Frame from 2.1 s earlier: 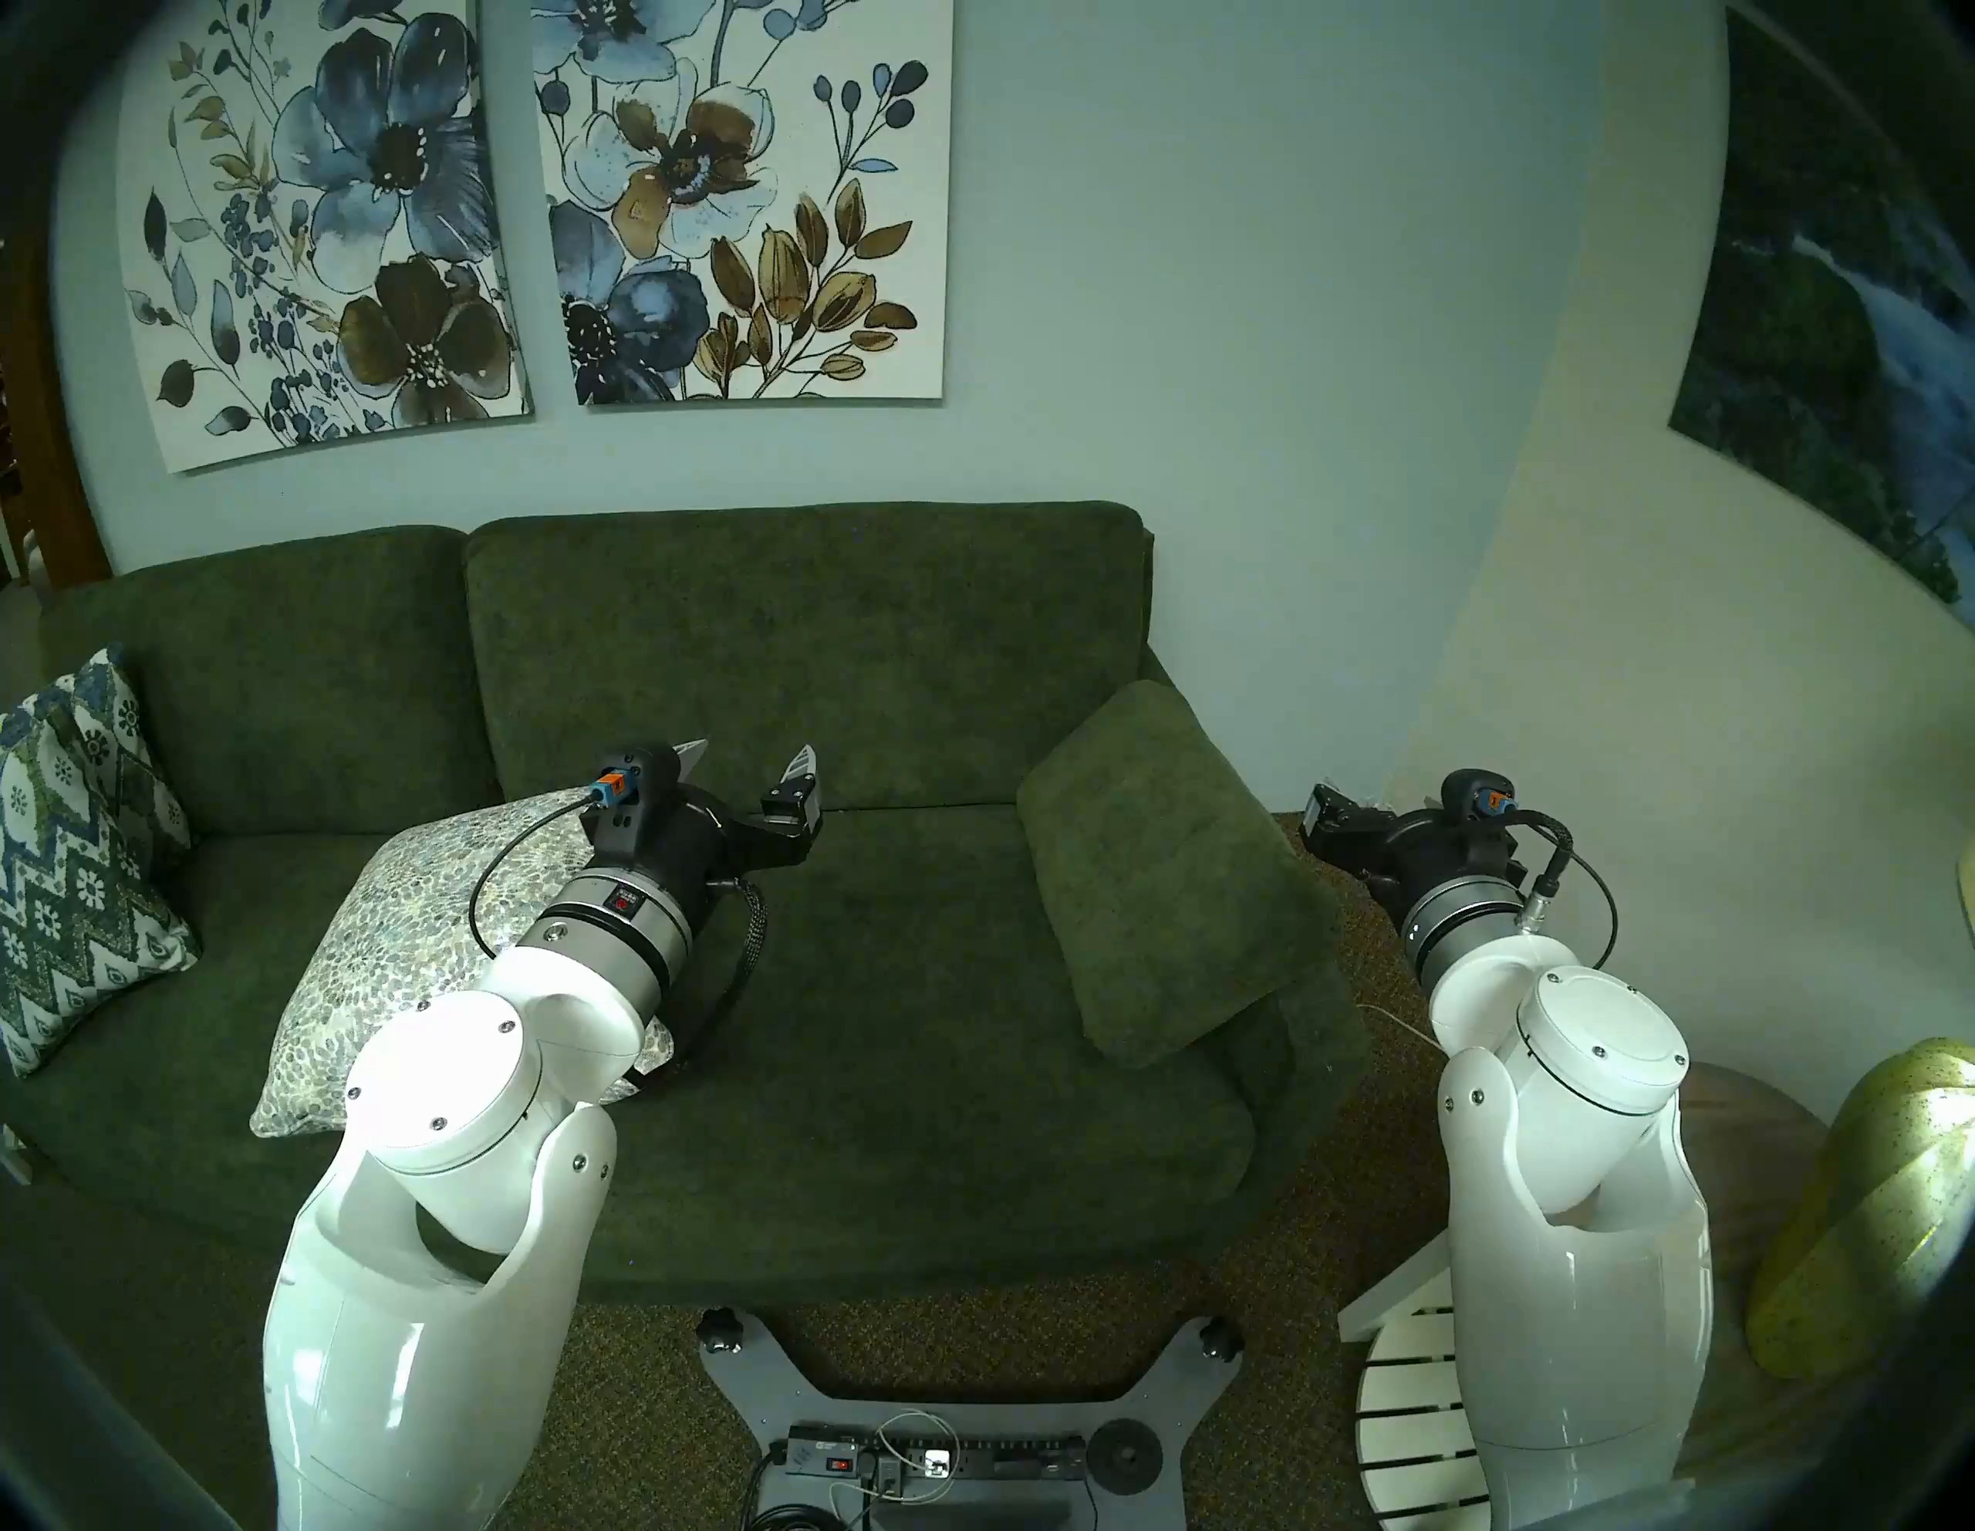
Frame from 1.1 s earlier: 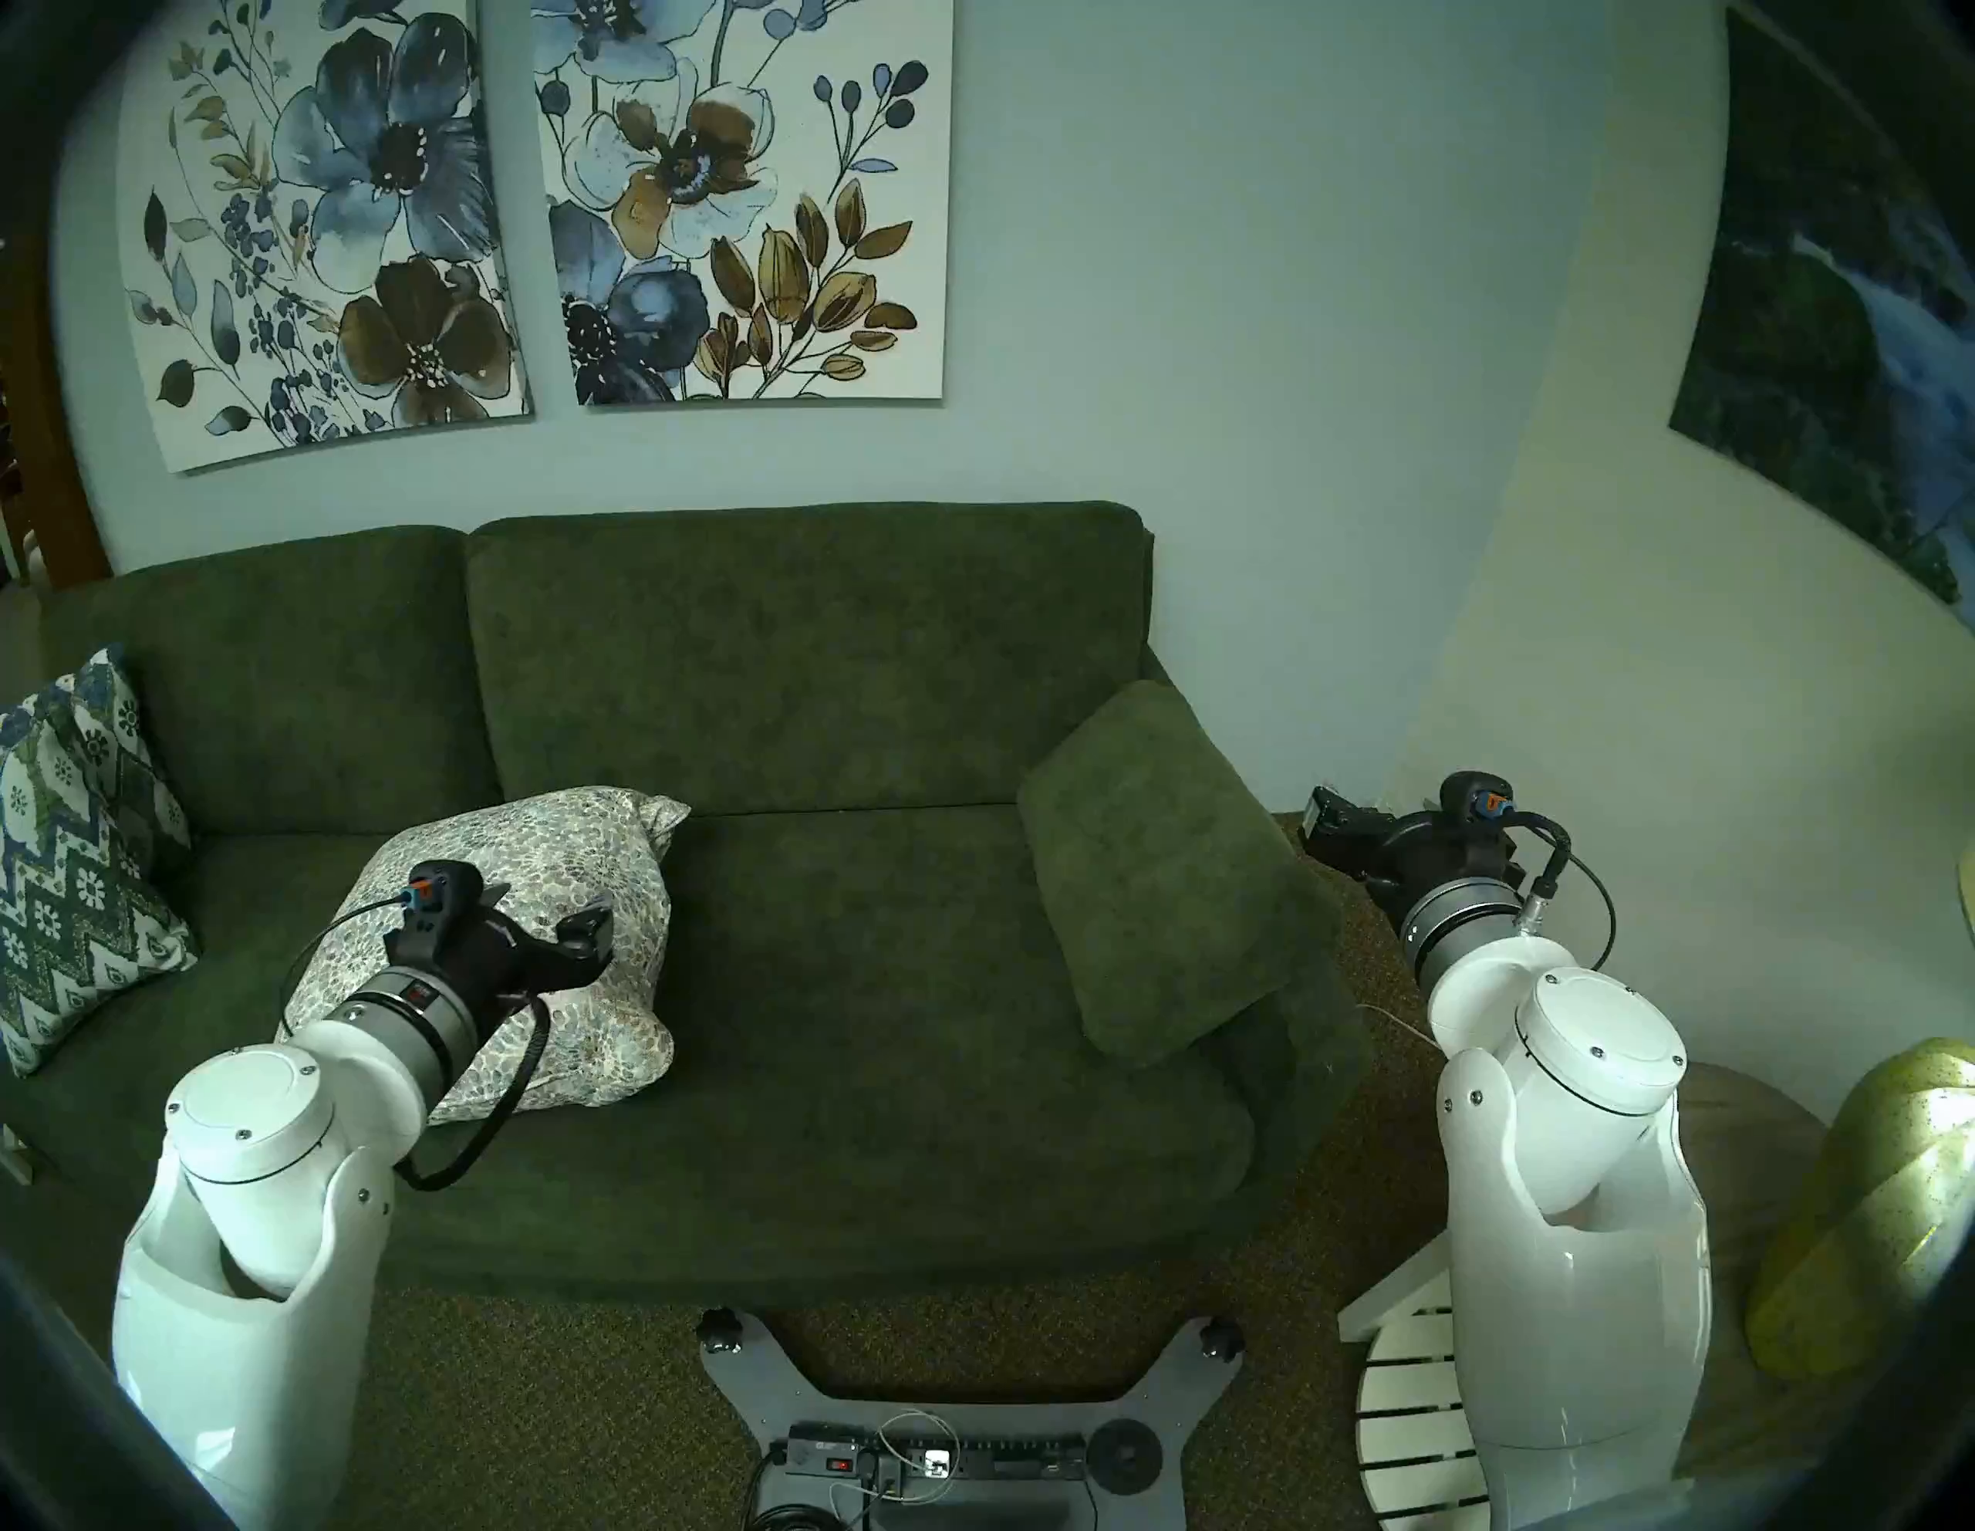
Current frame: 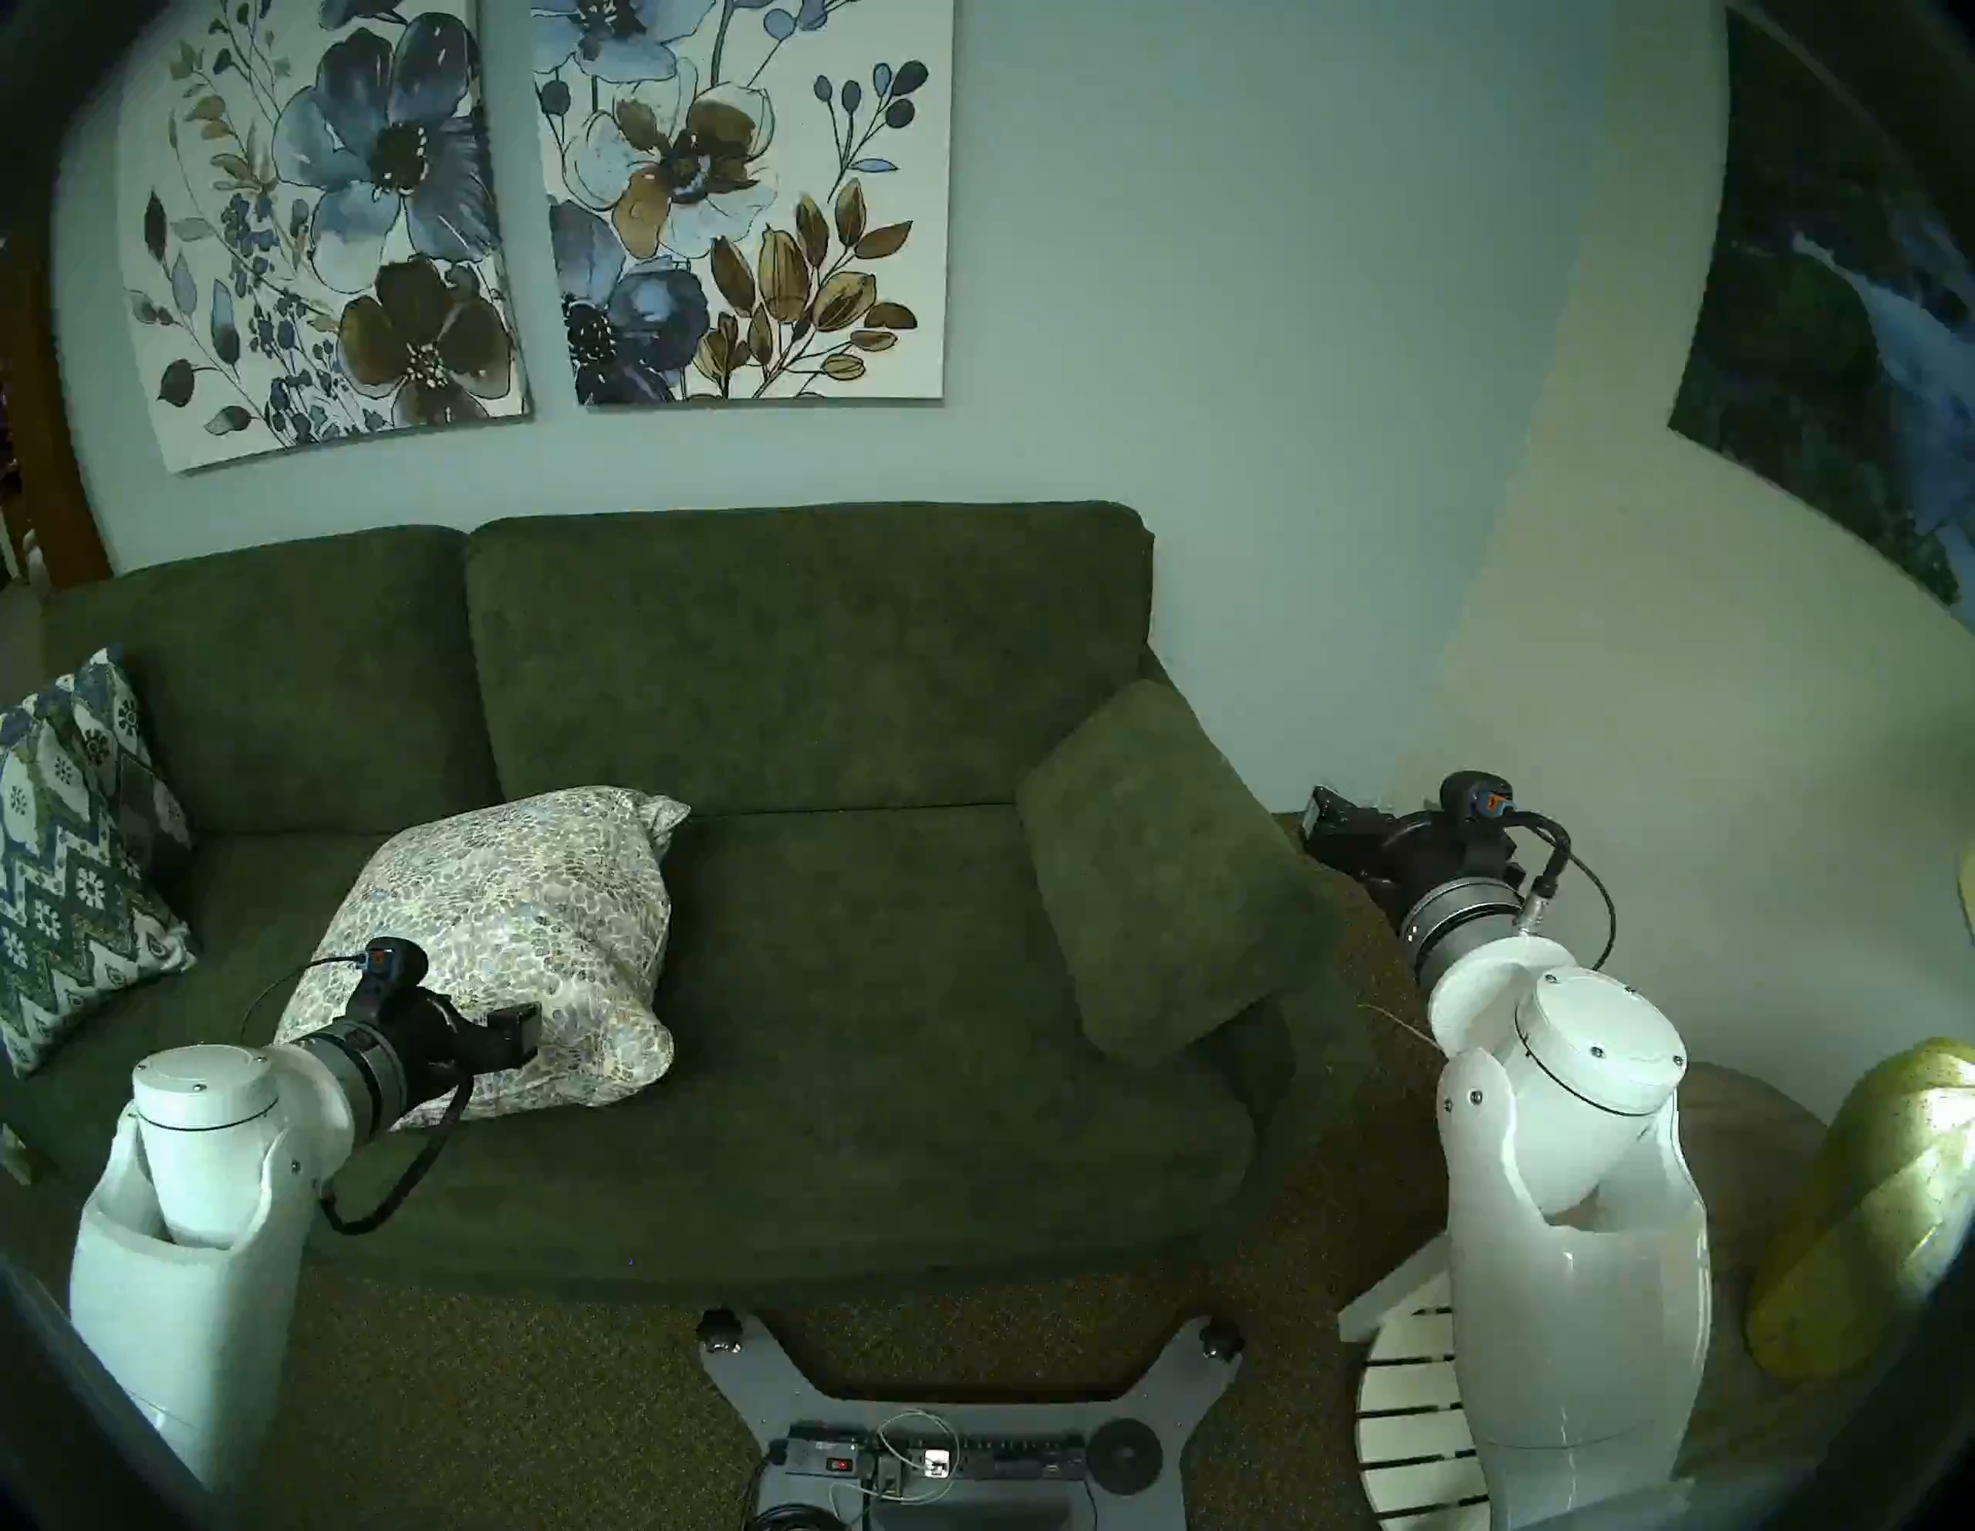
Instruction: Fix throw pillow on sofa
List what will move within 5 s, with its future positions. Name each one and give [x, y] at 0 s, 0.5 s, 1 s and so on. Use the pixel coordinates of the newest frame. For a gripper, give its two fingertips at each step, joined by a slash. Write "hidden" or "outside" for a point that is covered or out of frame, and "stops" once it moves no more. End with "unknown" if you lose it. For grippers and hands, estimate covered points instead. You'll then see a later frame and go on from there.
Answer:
robot's left gripper: [412, 994]/[504, 1001] [430, 998]/[526, 996] [473, 1015]/[566, 1010] [491, 1012]/[582, 1004] [509, 951]/[600, 936] [533, 955]/[627, 944] [539, 975]/[632, 964] [540, 995]/[630, 988] [530, 1046]/[616, 1044] [566, 1032]/[569, 1032] [602, 898]/[605, 898]

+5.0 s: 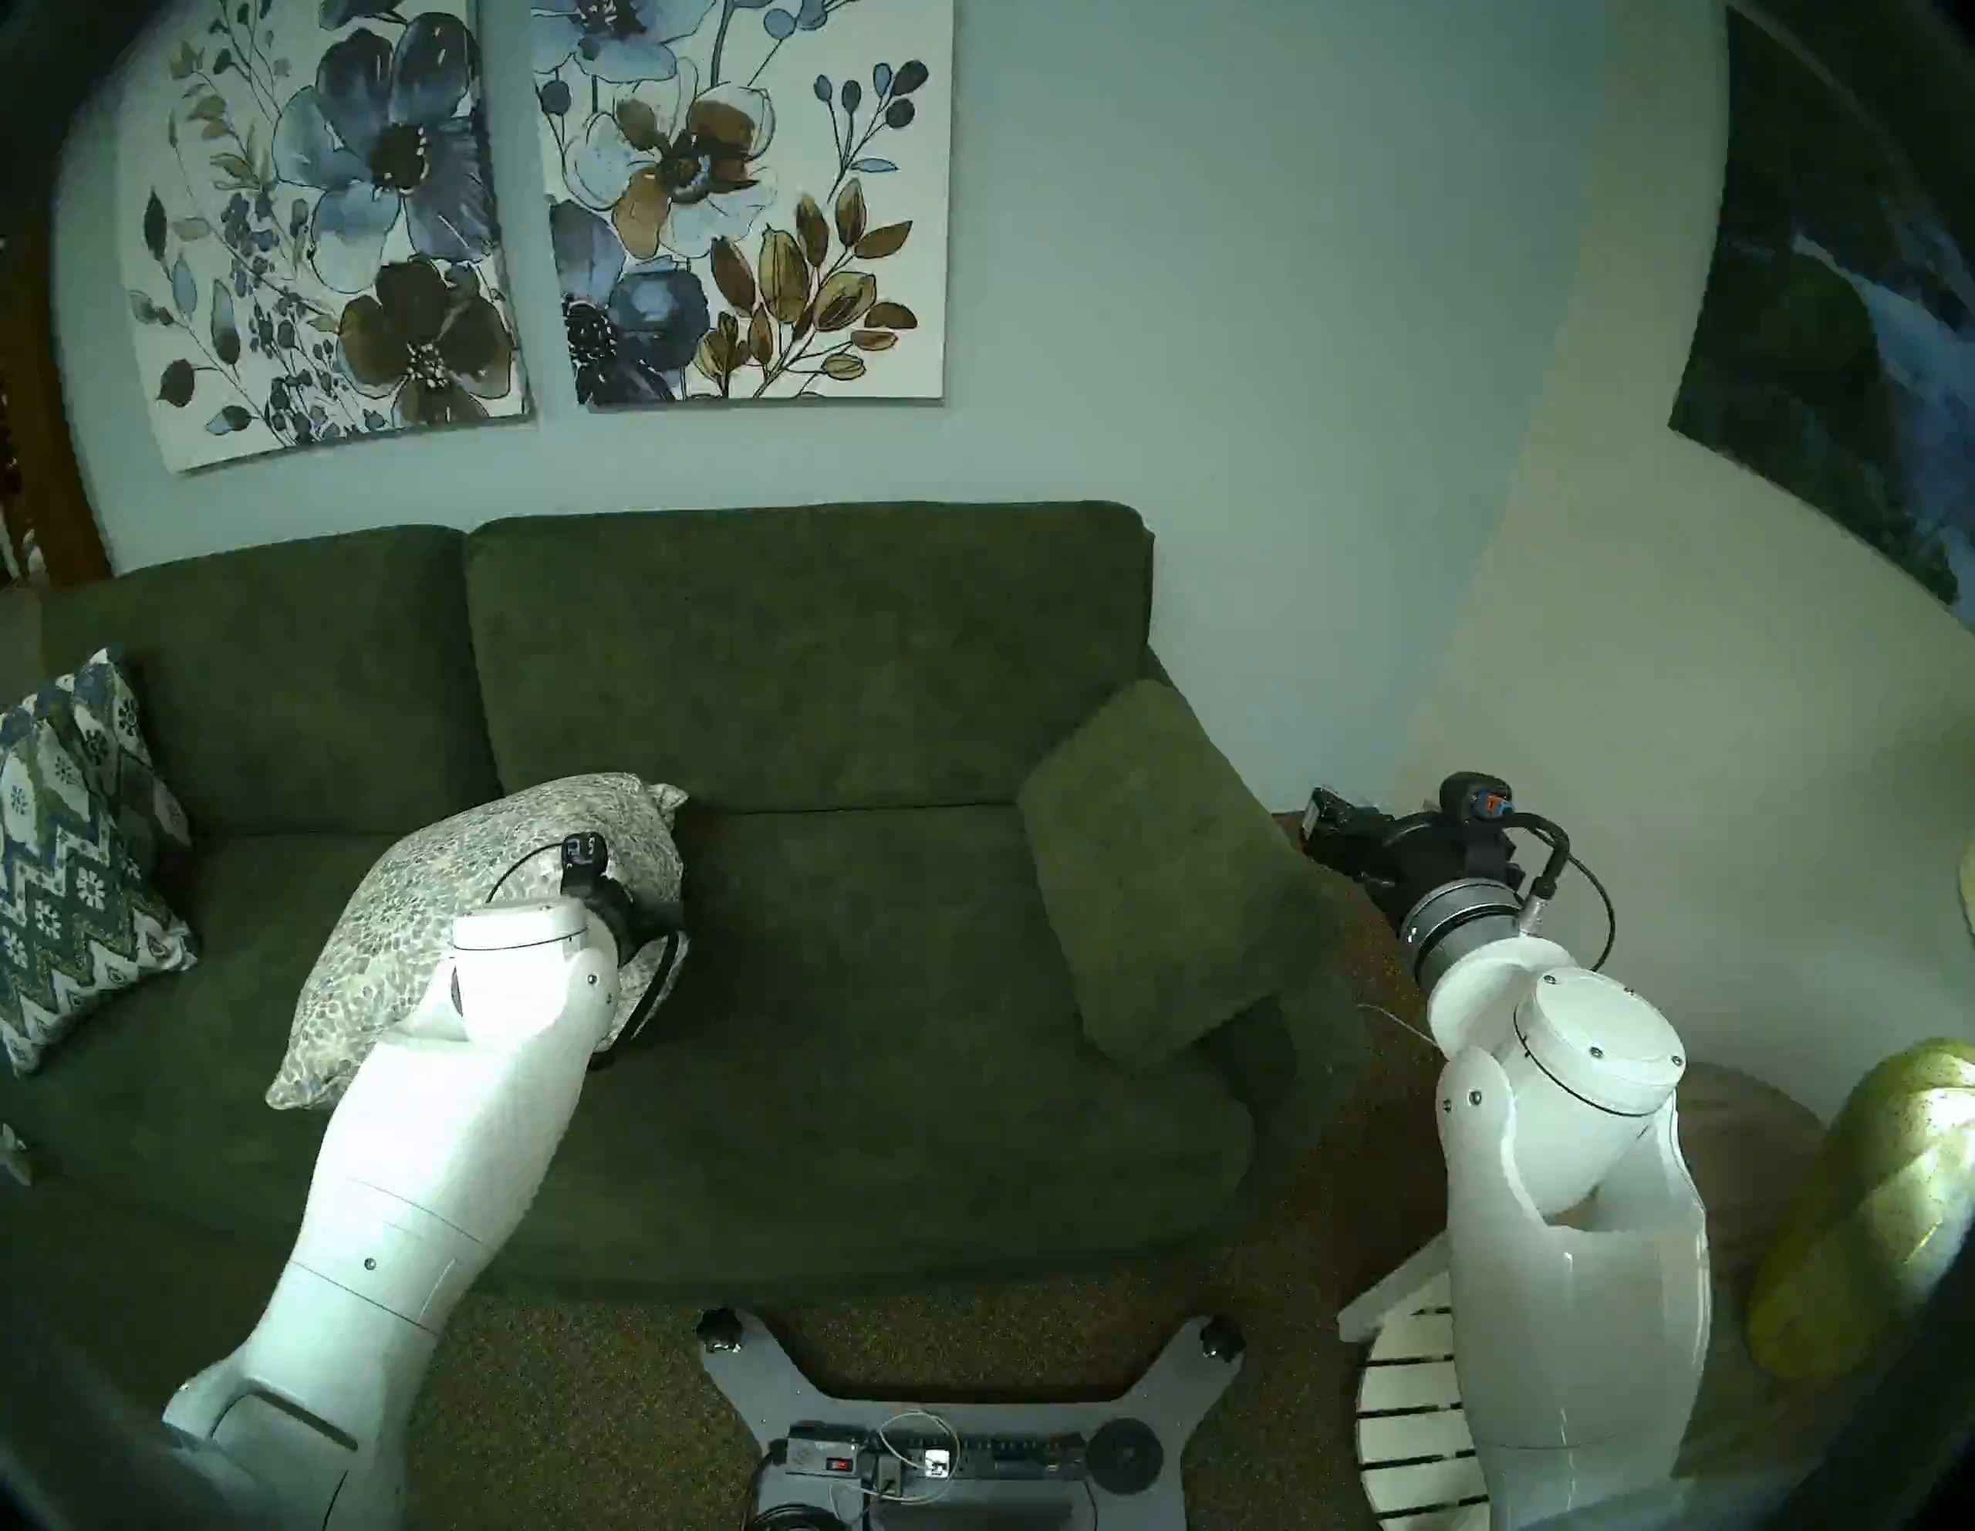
white floral patterned throw pillow: [494, 935] [586, 904] [679, 878] [771, 859] [864, 840] [879, 832] [895, 824] [917, 799] [954, 807] [991, 849] [994, 849]
robot's left gripper: [602, 898]/[605, 898] [666, 783]/[669, 783] [732, 754]/[736, 753] [813, 734]/[816, 734] [932, 703]/[935, 703] [997, 715]/[1000, 715] [990, 674]/[994, 674] [984, 624]/[988, 623] [1011, 607]/[1014, 606] [990, 616]/[1072, 605] [917, 586]/[999, 573]

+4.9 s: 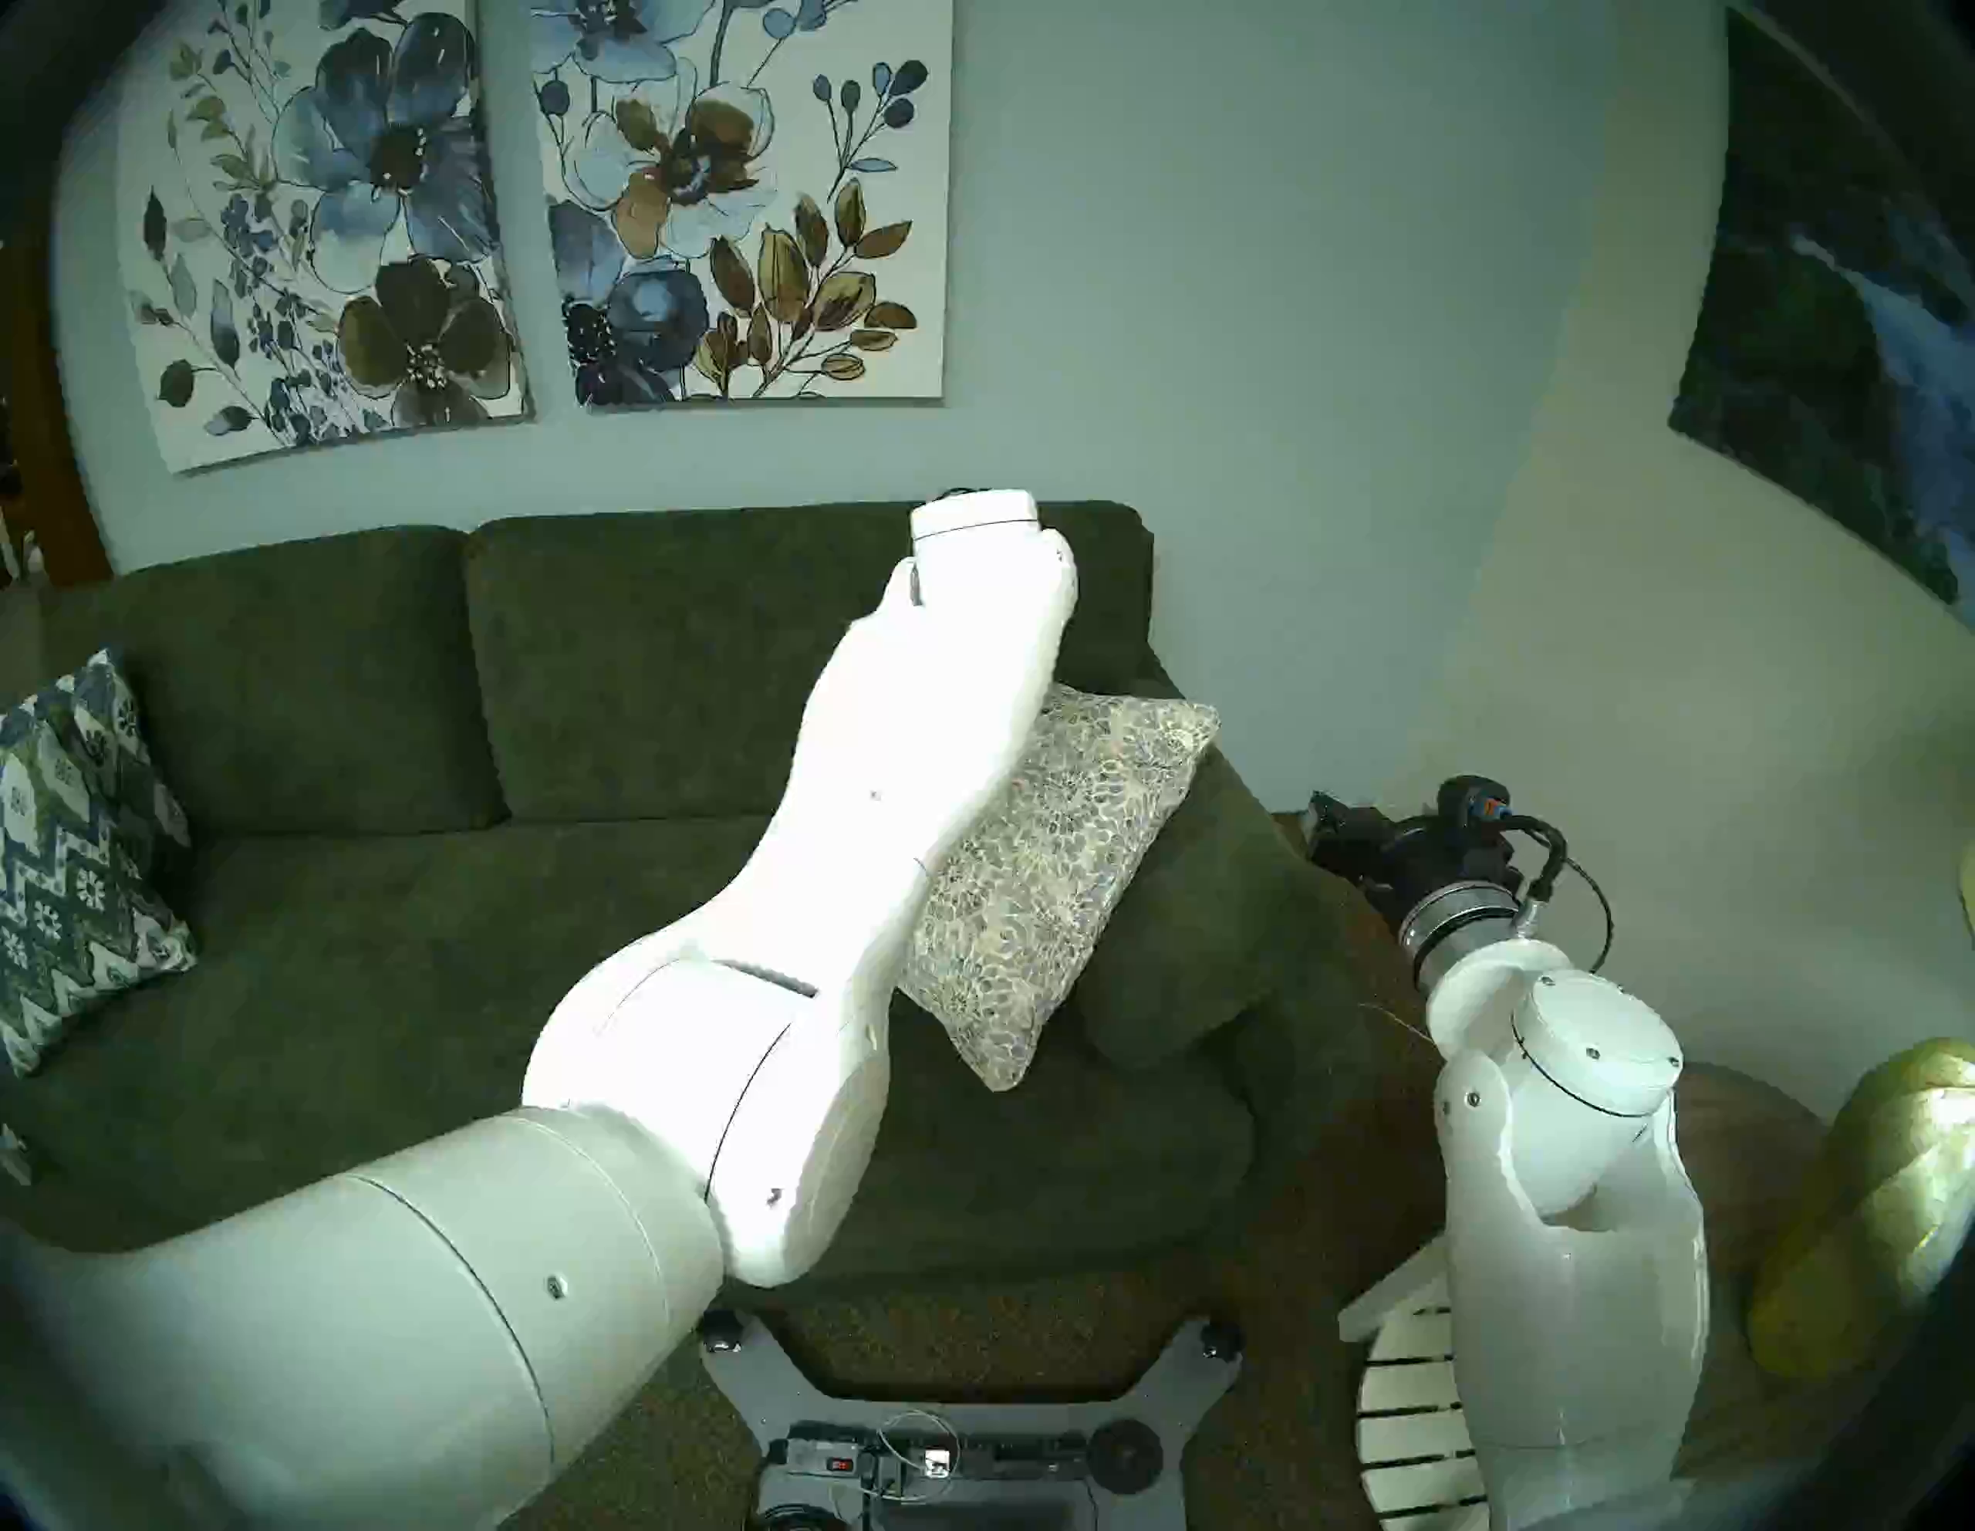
robot's left gripper: [944, 577]/[1027, 563] [802, 679]/[882, 668] [666, 714]/[747, 701] [570, 705]/[653, 688] [565, 702]/[647, 686] [581, 759]/[657, 748] [596, 804]/[666, 802] [648, 823]/[710, 840] [656, 852]/[706, 898] [622, 883]/[654, 955] [617, 916]/[625, 1010]
robot's right gripper: [1431, 821]/[1333, 800] [1430, 823]/[1332, 802] [1429, 825]/[1331, 805] [1428, 827]/[1331, 806] [1428, 827]/[1331, 806] [1428, 829]/[1330, 808] [1366, 844]/[1272, 825] [1240, 924]/[1151, 909] [1205, 973]/[1117, 960] [1196, 983]/[1109, 970] [1143, 1027]/[1060, 1019]

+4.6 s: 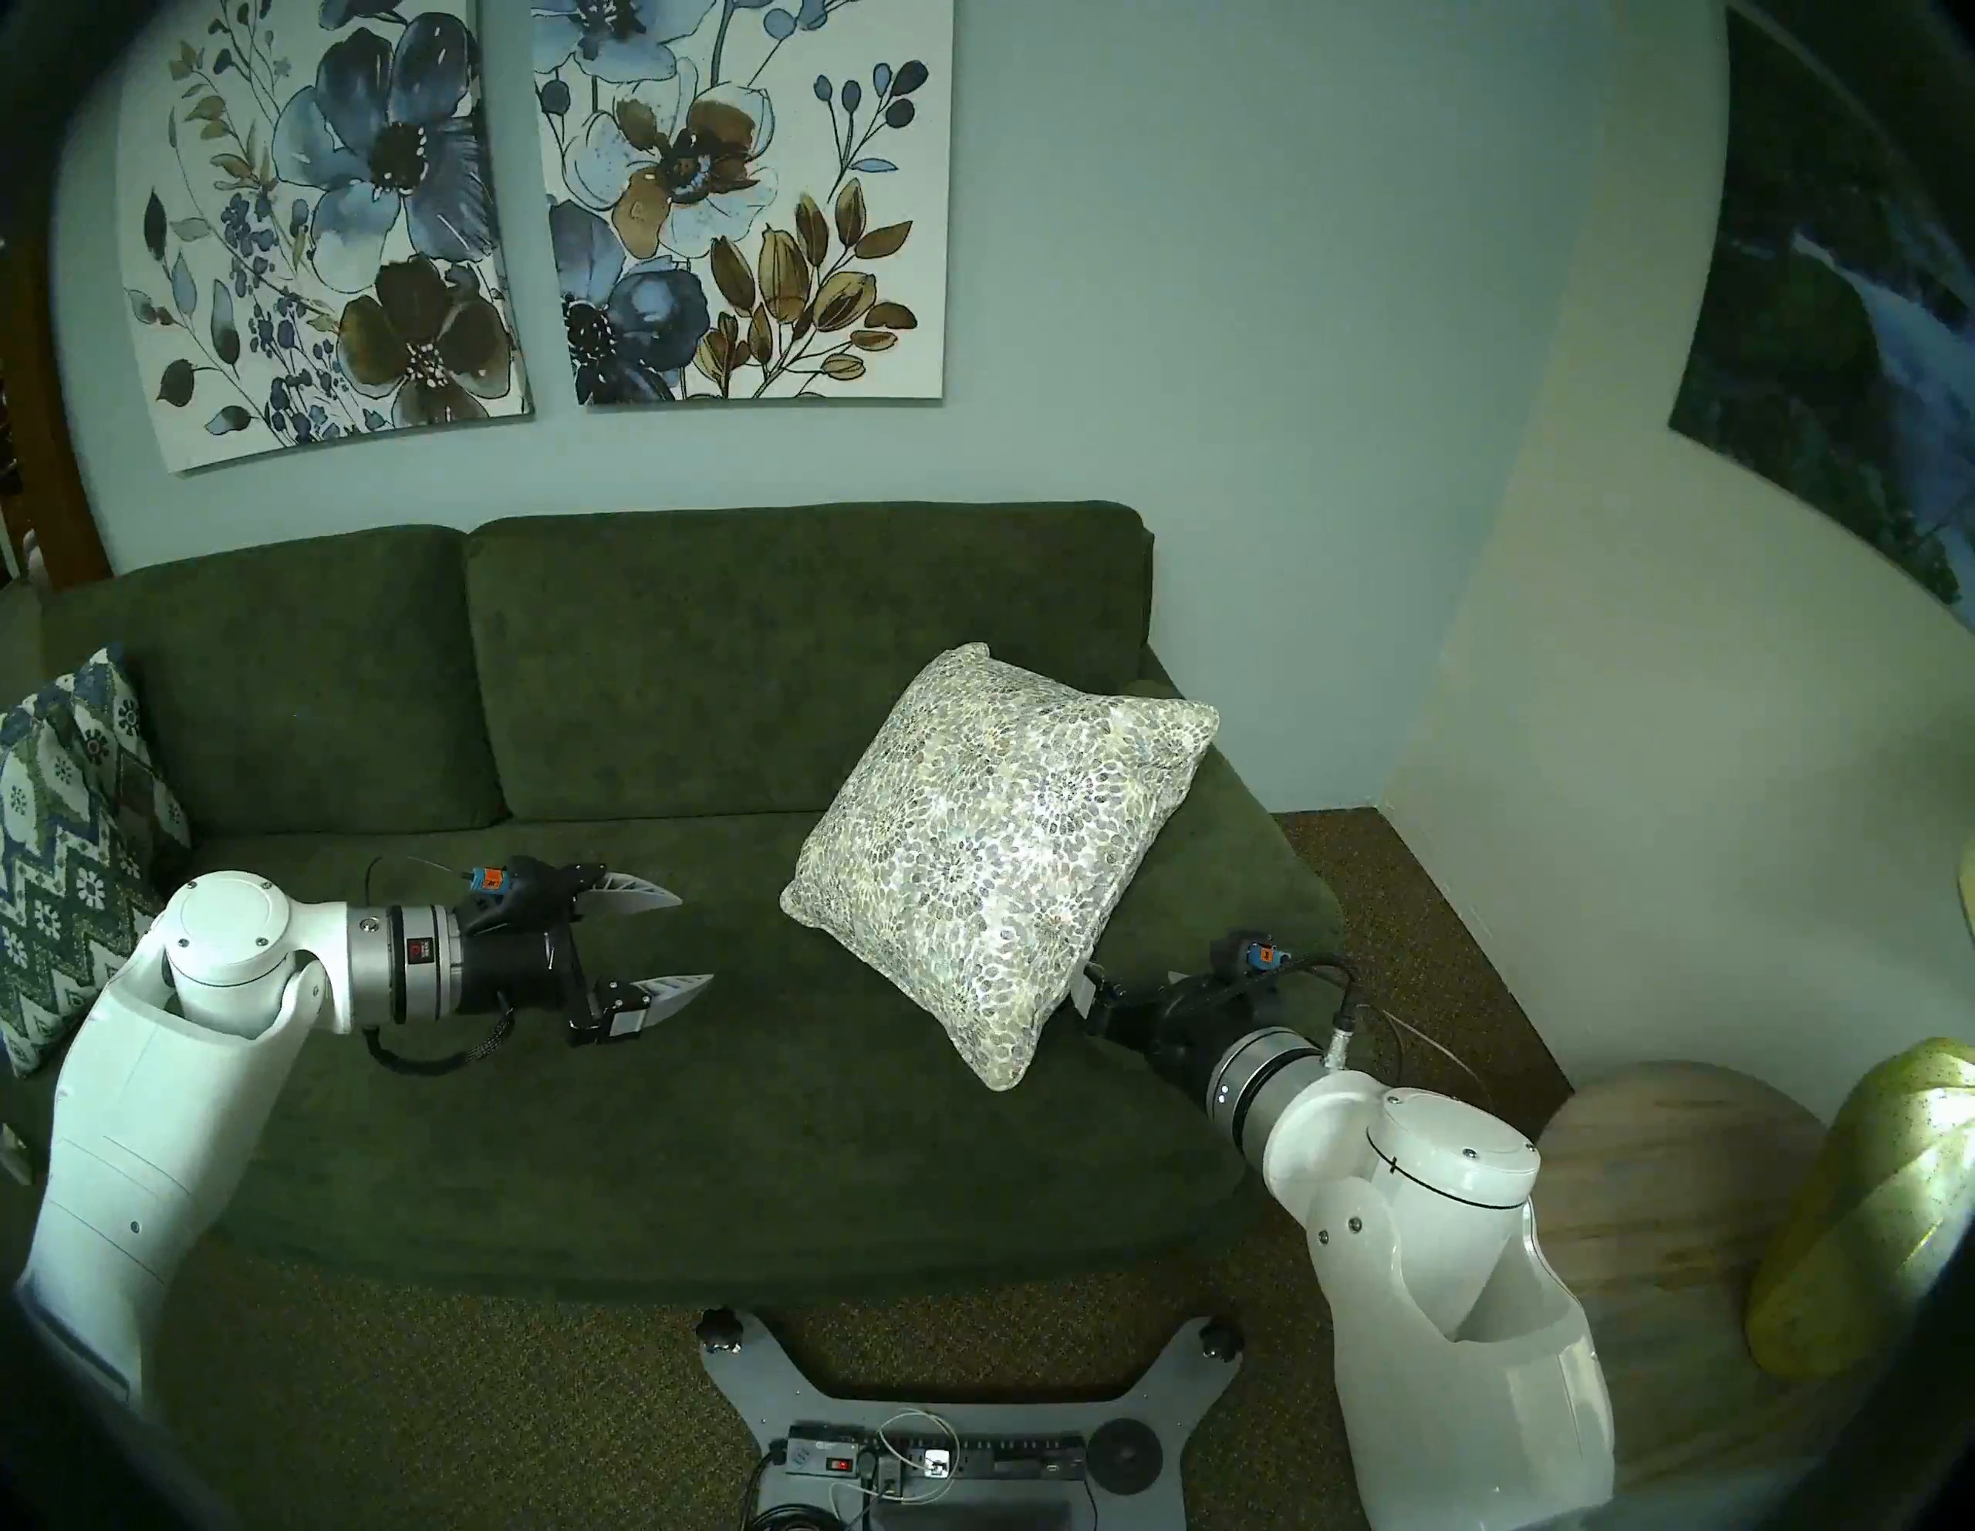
robot's left gripper: [619, 890]/[646, 967] [618, 922]/[621, 1020] [633, 925]/[635, 1024] [630, 866]/[646, 958] [629, 836]/[649, 924] stops
robot's right gripper: [1182, 985]/[1096, 973] [1140, 1037]/[1059, 1028] [1125, 1017]/[1047, 1011] [1097, 1007]/[1020, 1003] [1083, 999]/[1009, 994] [1085, 995]/[1013, 989] [1045, 1010]/[1043, 1010] [1015, 1068]/[1013, 1068] [991, 1040]/[989, 1040] [980, 1018]/[978, 1018] [1016, 982]/[1008, 983]

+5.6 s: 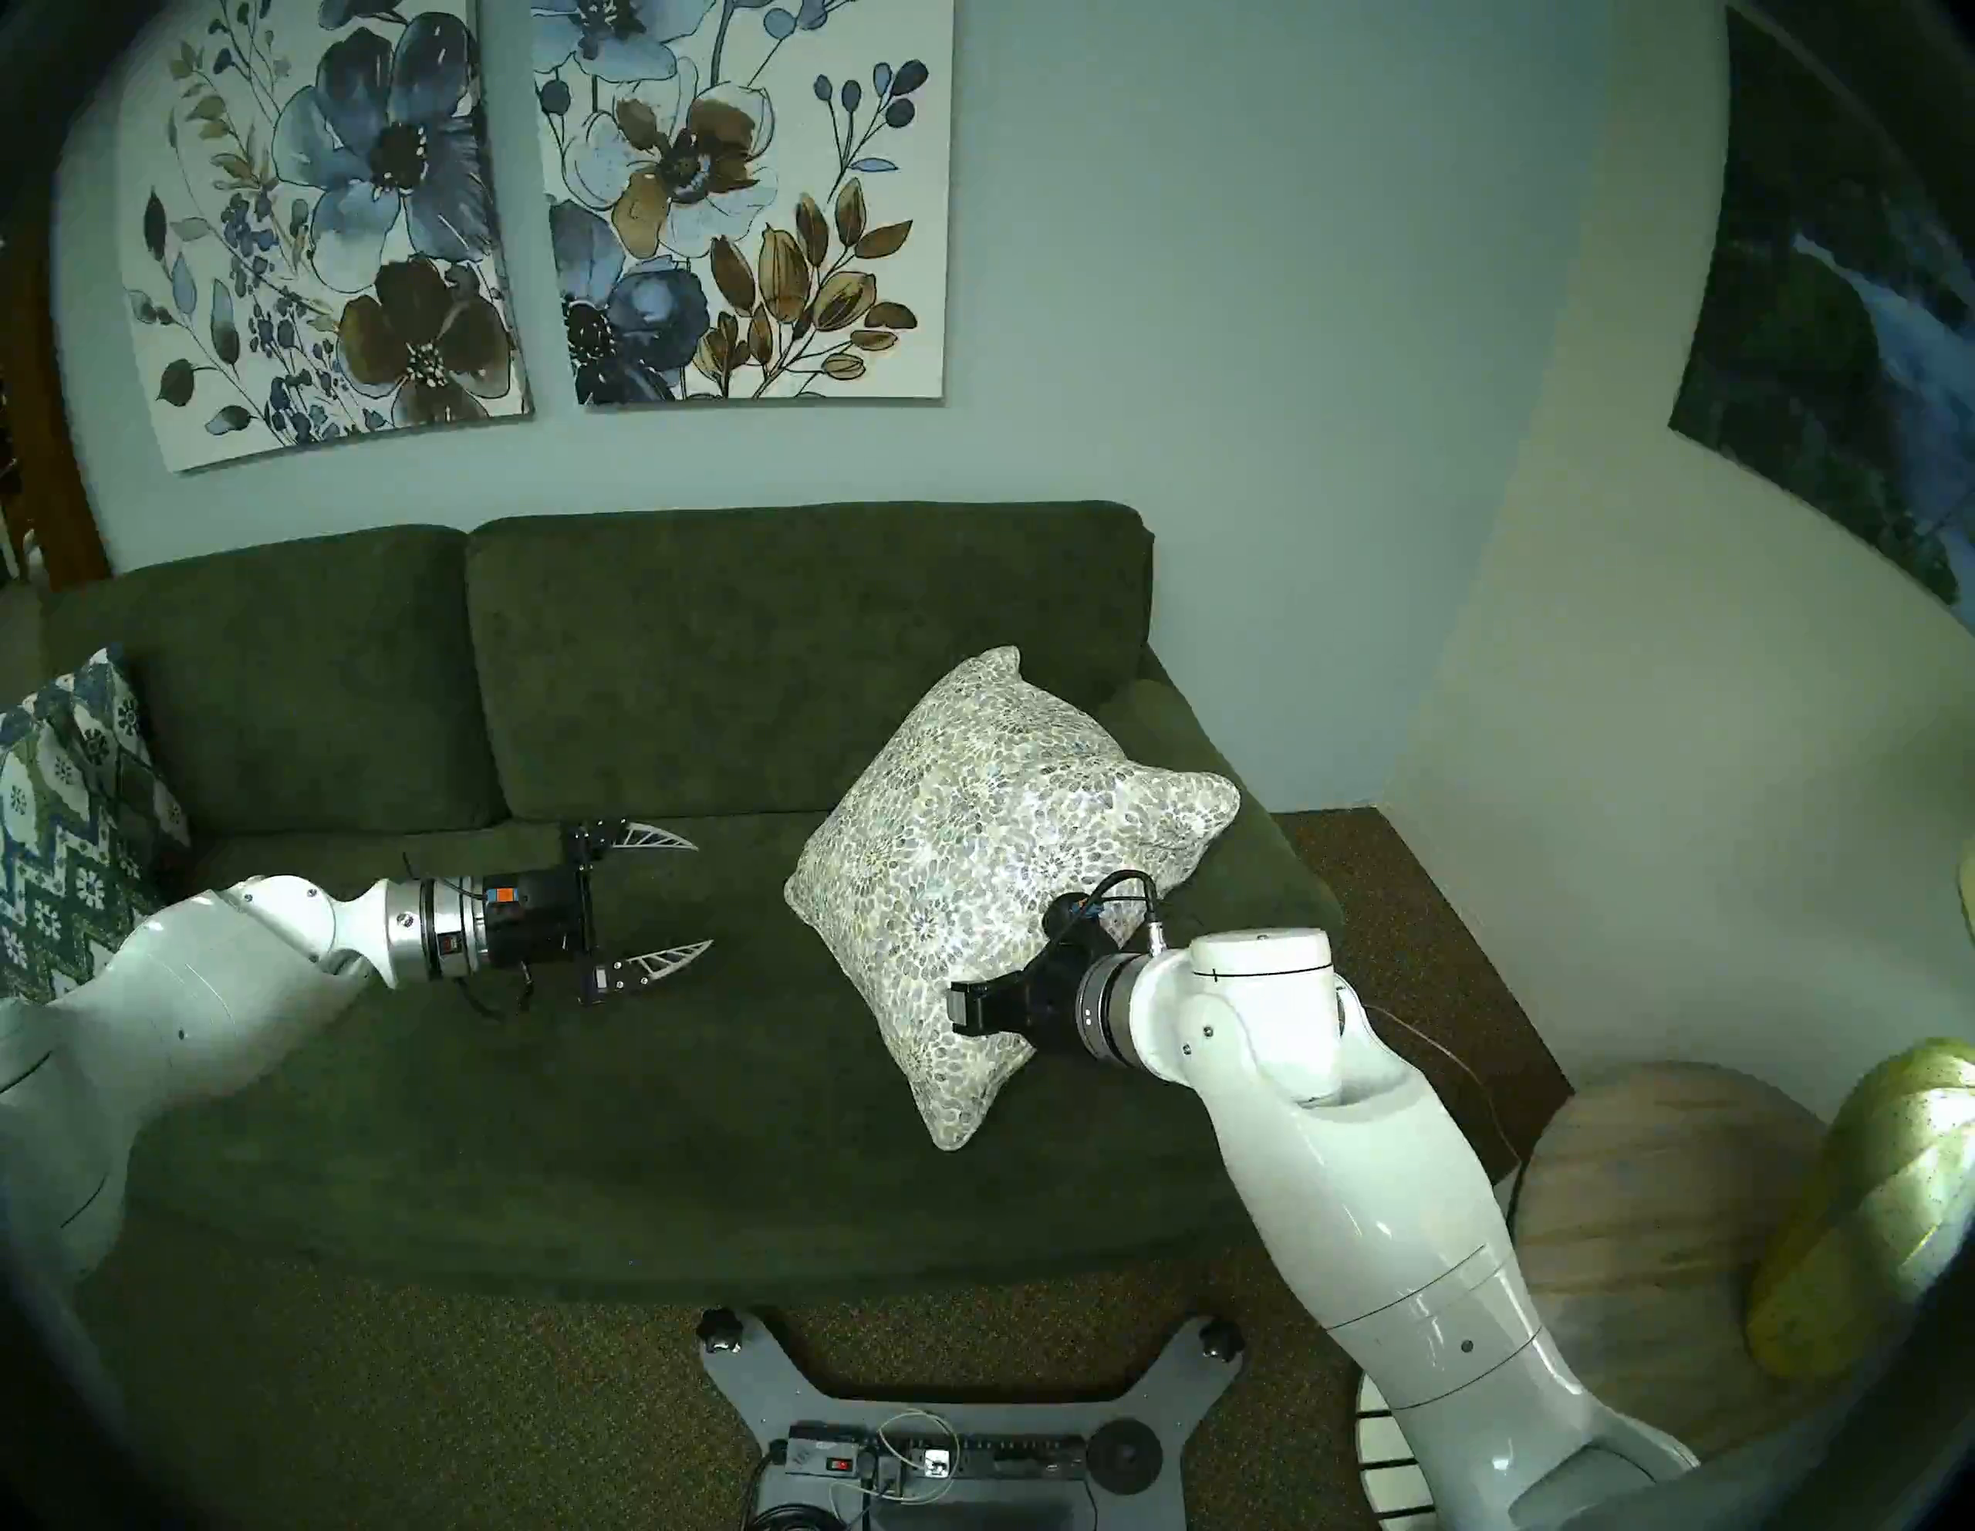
robot's right gripper: [1016, 982]/[1000, 984] [1055, 1050]/[974, 1062] [1079, 1140]/[995, 1142] [1034, 1130]/[958, 1115] [1022, 1108]/[949, 1092] [1015, 1086]/[944, 1071] [961, 1113]/[943, 1110] [912, 1128]/[910, 1128] [936, 1121]/[880, 1116] [965, 1142]/[888, 1138] [976, 1149]/[894, 1148]

